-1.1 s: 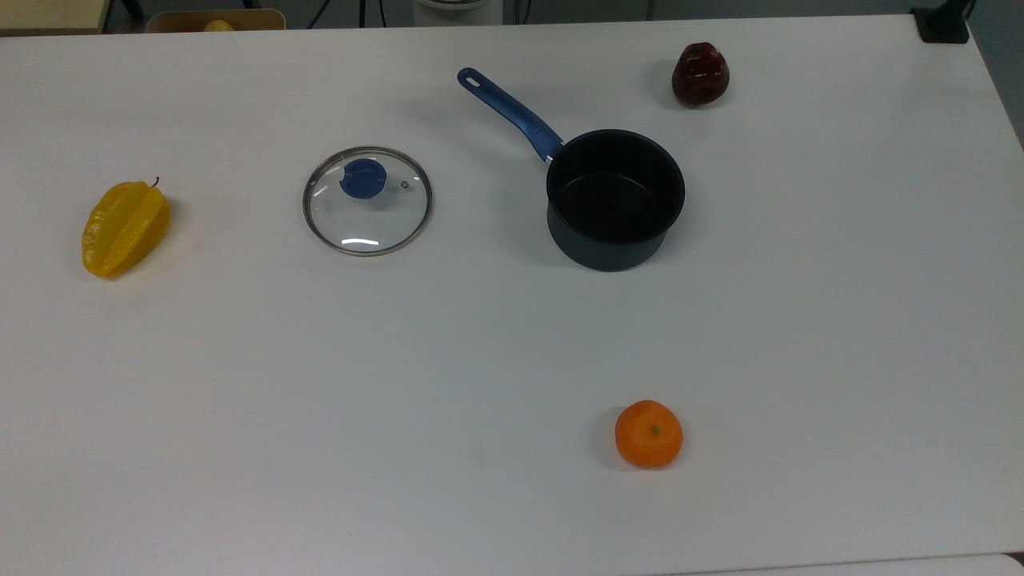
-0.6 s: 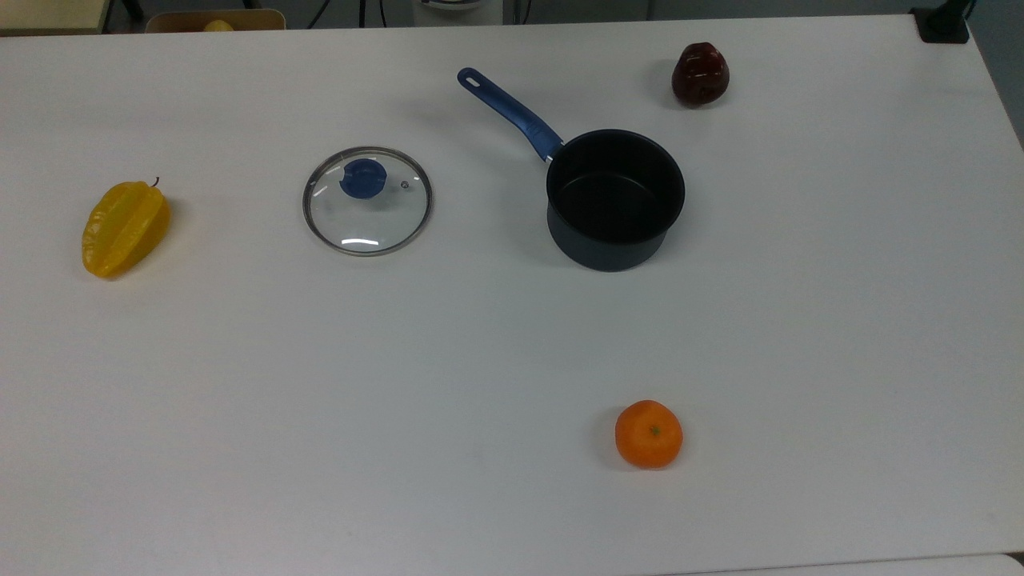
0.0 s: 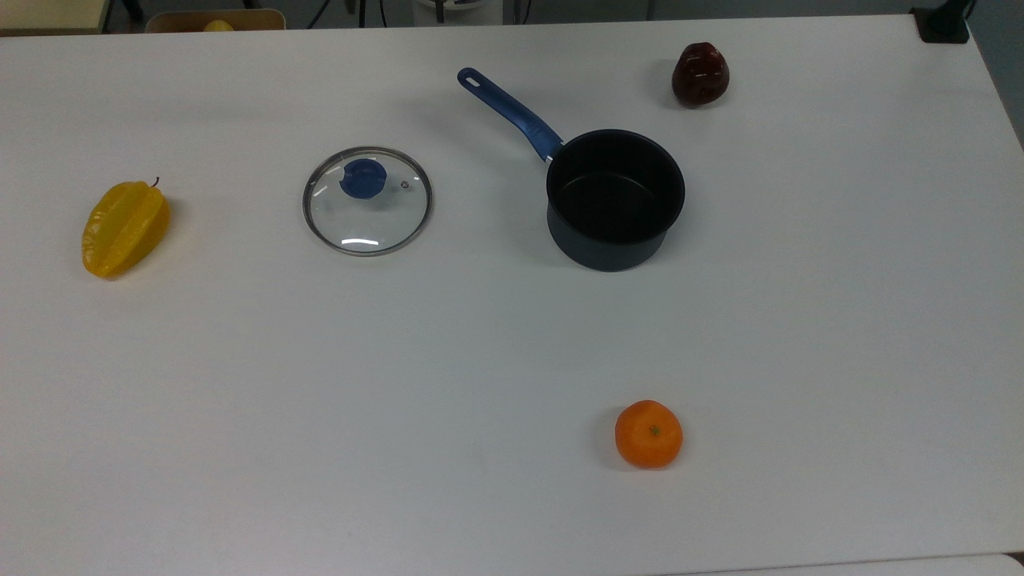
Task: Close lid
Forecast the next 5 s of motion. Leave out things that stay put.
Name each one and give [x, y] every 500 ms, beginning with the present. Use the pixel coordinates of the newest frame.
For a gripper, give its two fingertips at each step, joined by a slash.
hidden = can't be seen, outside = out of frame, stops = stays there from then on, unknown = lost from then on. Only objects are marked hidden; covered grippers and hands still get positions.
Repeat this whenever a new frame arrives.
glass lid with blue knob: [368, 200] [368, 200] [368, 200] [368, 200] [368, 200] [366, 200] [365, 200] [354, 195] [330, 181] [438, 172] [568, 167]
gripper: [355, 8]/[436, 17] [368, 64]/[441, 71] [329, 130]/[399, 135] [324, 173]/[391, 174] [331, 182]/[391, 183] [331, 183]/[387, 187] [334, 179]/[387, 184] [330, 175]/[372, 181] [297, 154]/[343, 162] [390, 140]/[443, 144] [556, 144]/[606, 142]

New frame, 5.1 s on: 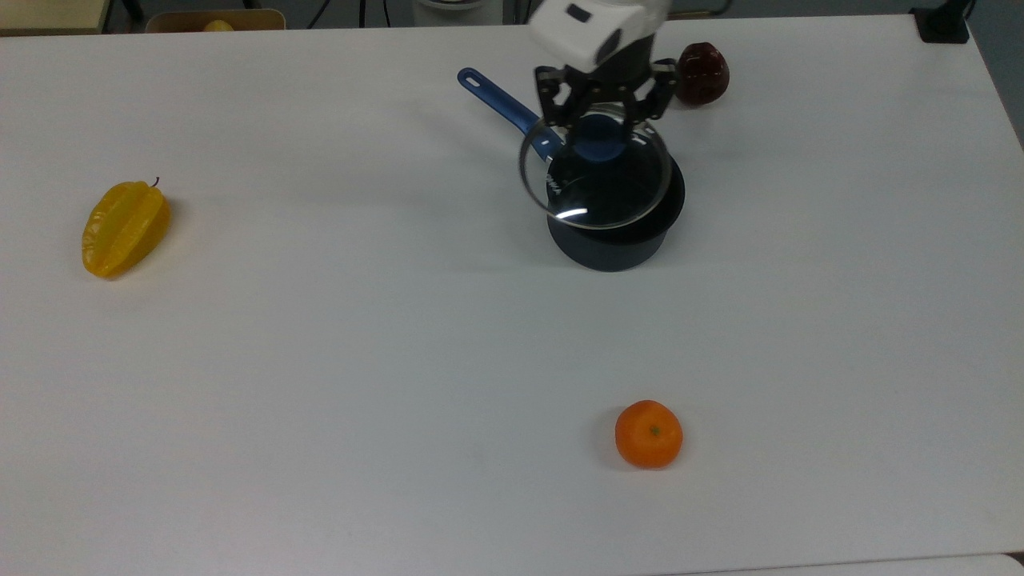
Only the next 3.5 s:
glass lid with blue knob: [595, 166] [621, 173] [618, 182] stops
gripper: [574, 144]/[624, 141] [608, 149]/[655, 146] [601, 165]/[647, 162] [598, 165]/[643, 162] [593, 166]/[646, 162] [570, 165]/[643, 163] [384, 89]/[467, 95] [300, 26]/[386, 36]

